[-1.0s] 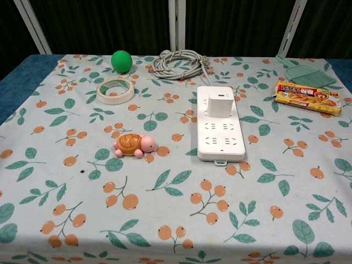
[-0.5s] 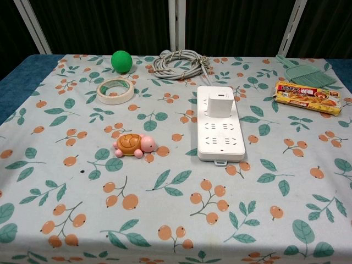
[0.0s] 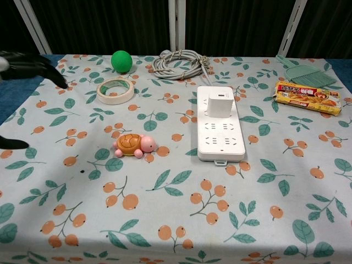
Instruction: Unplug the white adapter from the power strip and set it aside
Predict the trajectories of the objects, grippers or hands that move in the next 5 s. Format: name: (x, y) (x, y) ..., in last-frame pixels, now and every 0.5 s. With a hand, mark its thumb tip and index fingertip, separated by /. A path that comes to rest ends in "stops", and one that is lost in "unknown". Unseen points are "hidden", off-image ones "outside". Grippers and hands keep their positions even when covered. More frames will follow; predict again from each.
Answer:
white adapter: (220, 104) (220, 104) (220, 104) (220, 104) (220, 104) (222, 104) (226, 103) (229, 102) (230, 98) (246, 80) (277, 103)
left hand: (28, 145)/(67, 87) (135, 172)/(180, 129) (188, 182)/(233, 147) (195, 184)/(237, 149) (197, 184)/(238, 149) (198, 184)/(240, 149) (200, 183)/(241, 148) (202, 183)/(242, 147) (200, 179)/(238, 143) (192, 157)/(227, 117) (120, 106)/(145, 60)
right hand: outside (257, 100)/(221, 51) (244, 107)/(210, 63) (228, 114)/(200, 84) (222, 115)/(205, 101) (221, 114)/(209, 105) (225, 112)/(212, 102) (228, 110)/(215, 101) (228, 106)/(215, 97) (243, 88)/(231, 78) (272, 111)/(253, 89)

